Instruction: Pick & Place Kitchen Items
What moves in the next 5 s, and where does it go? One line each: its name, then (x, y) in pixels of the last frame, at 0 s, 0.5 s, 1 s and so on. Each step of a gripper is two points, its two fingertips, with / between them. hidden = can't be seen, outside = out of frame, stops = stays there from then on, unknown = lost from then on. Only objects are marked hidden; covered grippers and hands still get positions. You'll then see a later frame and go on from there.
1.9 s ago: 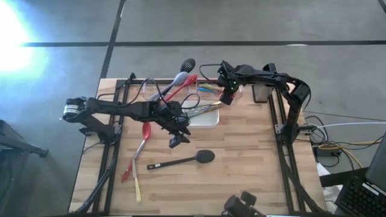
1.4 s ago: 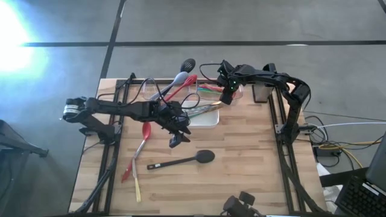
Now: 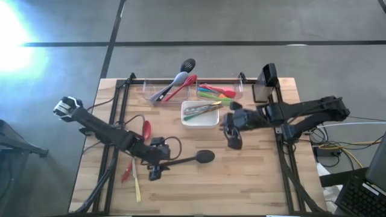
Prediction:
black serving spoon: (183, 160) (183, 160) (183, 160) (183, 160) (183, 160) (183, 160) (184, 160) (190, 161) (198, 160) (201, 158) (201, 158)
robot's left gripper: (170, 160)/(170, 169) (154, 164)/(156, 172) (143, 177)/(140, 187) (139, 174)/(136, 183) (149, 161)/(149, 170) (148, 161)/(148, 171) (145, 158)/(145, 168) (145, 158)/(145, 168) (157, 157)/(157, 166) (171, 148)/(170, 154) (177, 158)/(176, 162)
robot's right gripper: (220, 128)/(220, 125) (213, 148)/(213, 145) (209, 147)/(209, 143) (208, 148)/(208, 145) (195, 165)/(194, 160) (194, 164)/(192, 156) (196, 159)/(195, 152) (202, 159)/(202, 157) (211, 158)/(211, 156) (215, 157)/(215, 155) (215, 157)/(215, 155)

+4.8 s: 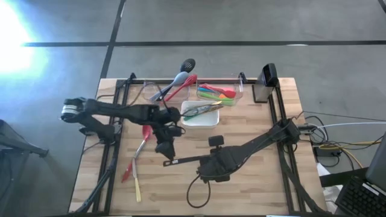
black serving spoon: (201, 158) (201, 157) (200, 157) (200, 158) (196, 153) (189, 112) (181, 82) (175, 78) (173, 75) (174, 76) (176, 79)
robot's left gripper: (174, 156)/(173, 160) (181, 160)/(180, 164) (186, 164)/(186, 167) (182, 167)/(182, 167) (183, 157)/(182, 158) (173, 116)/(173, 117) (169, 90)/(169, 90) (166, 88)/(166, 88) (165, 81)/(166, 82) (161, 82)/(162, 82) (162, 84)/(164, 87)
robot's right gripper: (215, 157)/(215, 155) (215, 156)/(214, 154) (214, 155)/(214, 153) (212, 156)/(212, 152) (219, 164)/(220, 155) (226, 164)/(229, 154) (231, 154)/(235, 146) (233, 151)/(237, 144) (231, 149)/(235, 142) stops

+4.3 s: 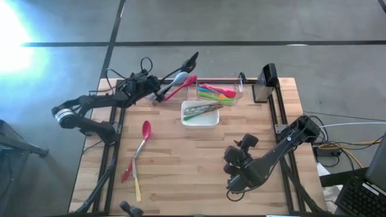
robot's left gripper: (163, 80)/(163, 80) (163, 85)/(163, 86) (159, 79)/(163, 84) (150, 81)/(154, 87) (144, 120)/(144, 128) (140, 160)/(137, 167) (136, 175)/(133, 181) (137, 177)/(133, 183) (138, 178)/(134, 183) (137, 178)/(134, 182) (140, 175)/(139, 176)
robot's right gripper: (230, 147)/(235, 141) (230, 146)/(234, 140) (230, 146)/(234, 139) (230, 143)/(234, 137) (228, 140)/(233, 134) (226, 141)/(230, 135) (223, 142)/(228, 136) stops

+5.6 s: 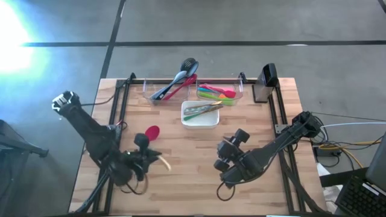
yellow-handled knife: (157, 157) (151, 146) (158, 131) (165, 132) (167, 148) (169, 164) (173, 163) (176, 162) (180, 167) (185, 164) (202, 136)
robot's left gripper: (161, 155)/(161, 156) (160, 145)/(160, 147) (166, 130)/(166, 132) (179, 140)/(178, 142) (173, 165)/(171, 166) (176, 167)/(174, 168) (177, 167)/(175, 168) (180, 167)/(178, 168) (181, 166)/(179, 167) (182, 161)/(173, 164) (184, 131)/(182, 136)
robot's right gripper: (219, 143)/(224, 137) (202, 147)/(207, 140) (184, 153)/(187, 144) (182, 148)/(185, 139) (183, 168)/(182, 159) (182, 171)/(180, 161) (180, 170)/(179, 161) (181, 172)/(180, 166) (181, 169)/(181, 169) (186, 169)/(186, 169) (214, 137)/(214, 137)

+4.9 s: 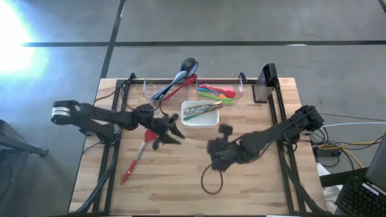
yellow-handled knife: (201, 141) (206, 116) (204, 113) (203, 114) (202, 115) hidden hidden (202, 116) stops
robot's left gripper: (185, 139)/(181, 144) (177, 127)/(175, 132) (176, 129)/(173, 134) (176, 128)/(173, 134) (176, 130)/(174, 135) (176, 131)/(174, 136) (176, 131)/(174, 136) (176, 132)/(173, 137) (173, 139)/(169, 144) (167, 147)/(163, 150) (155, 138)/(155, 142)
robot's right gripper: (209, 147)/(209, 146) (216, 117)/(216, 116) (219, 110)/(219, 110) (214, 109)/(214, 109) (212, 108)/(211, 108) (213, 108)/(213, 108) (214, 111)/(212, 107) (212, 117)/(211, 112) (210, 137)/(211, 132) (209, 157)/(209, 153) (212, 155)/(213, 151)

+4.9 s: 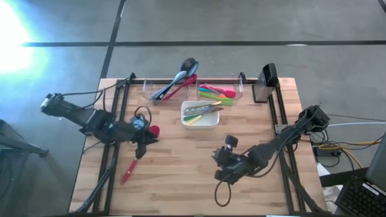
red spoon with metal neck: (139, 154) (139, 154) (139, 154) (141, 154) (142, 155) (145, 156) (154, 149) (164, 116) (171, 83) (175, 72) (175, 75)
robot's left gripper: (158, 137)/(159, 140) (143, 143)/(145, 146) (139, 151)/(141, 153) (139, 154)/(141, 156) (138, 155)/(141, 159) (141, 156)/(142, 157) (152, 156)/(152, 157) (161, 116)/(161, 118) (170, 79)/(171, 81) (173, 72)/(174, 73) (171, 76)/(172, 77)
robot's right gripper: (212, 156)/(213, 152) (212, 154)/(214, 151) (212, 154)/(213, 151) (212, 154)/(213, 151) (212, 154)/(213, 151) (212, 154)/(213, 151) (212, 154)/(213, 151) (211, 150)/(212, 147) (210, 141)/(211, 138) (213, 140)/(214, 137) (216, 140)/(218, 137)

